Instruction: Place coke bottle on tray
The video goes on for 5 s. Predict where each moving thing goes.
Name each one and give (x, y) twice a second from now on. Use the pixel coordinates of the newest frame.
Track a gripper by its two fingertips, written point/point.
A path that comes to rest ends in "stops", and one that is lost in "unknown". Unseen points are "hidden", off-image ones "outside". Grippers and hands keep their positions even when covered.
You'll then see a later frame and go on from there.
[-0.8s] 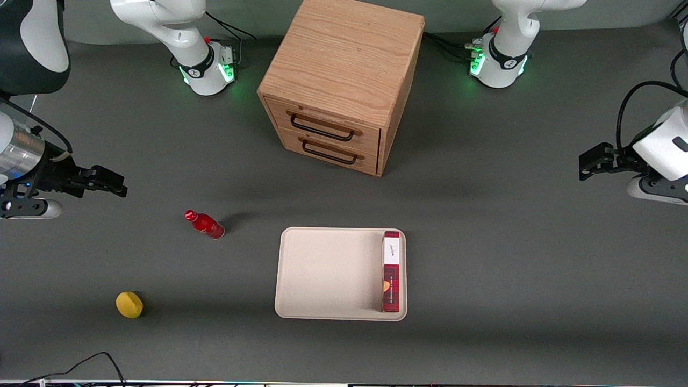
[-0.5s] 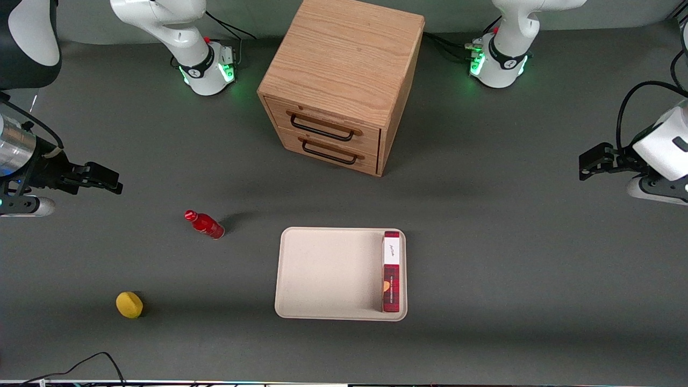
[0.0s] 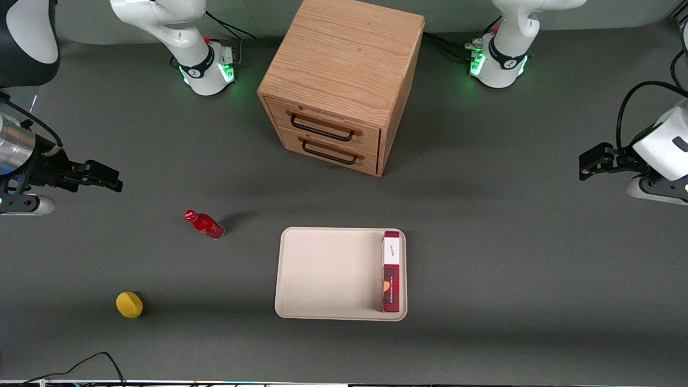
red coke bottle: (205, 225) (205, 225) (205, 225) (205, 225) (205, 225) (199, 221) (176, 209) (153, 196) (149, 196) (206, 231) (262, 266)
gripper: (79, 187)/(120, 188) (105, 198)/(141, 199) (129, 210)/(162, 210) (161, 215)/(191, 213) (174, 217)/(203, 214) (186, 219)/(201, 217) (186, 218)/(197, 217) (124, 188)/(138, 187) (116, 187)/(129, 186) (208, 232)/(221, 230) (268, 266)/(280, 263)

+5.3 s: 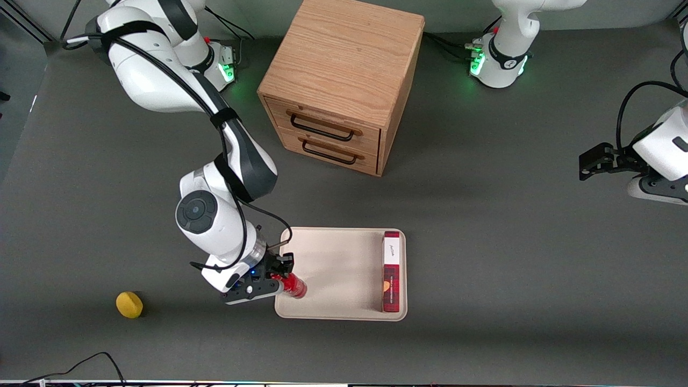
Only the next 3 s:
gripper: (273, 278)/(284, 275) (271, 281)/(281, 279) (260, 285)/(285, 280) (236, 283)/(270, 277) (162, 246)/(198, 246) (90, 189)/(130, 192) (64, 172)/(104, 176)

